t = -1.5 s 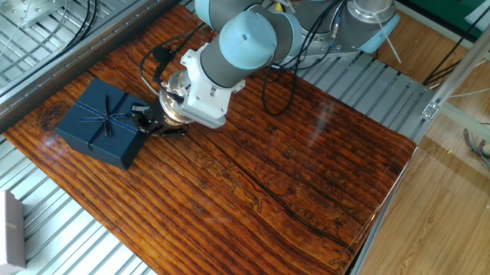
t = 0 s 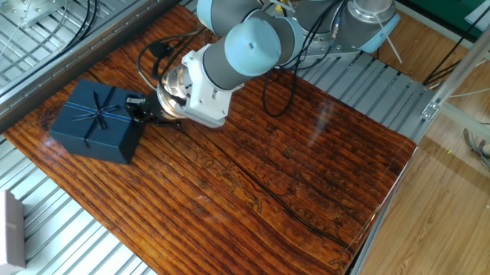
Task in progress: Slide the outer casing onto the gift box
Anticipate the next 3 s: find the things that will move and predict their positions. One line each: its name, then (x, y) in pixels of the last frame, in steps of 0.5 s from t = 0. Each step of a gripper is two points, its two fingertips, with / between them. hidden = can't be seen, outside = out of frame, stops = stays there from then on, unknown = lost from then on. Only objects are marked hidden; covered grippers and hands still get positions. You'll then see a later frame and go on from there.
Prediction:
gripper: (135, 123)/(134, 122) (133, 119)/(133, 119) (135, 118)/(135, 118) (153, 121)/(153, 121) (166, 132)/(166, 132) (178, 154)/(178, 153) (187, 164)/(186, 164)

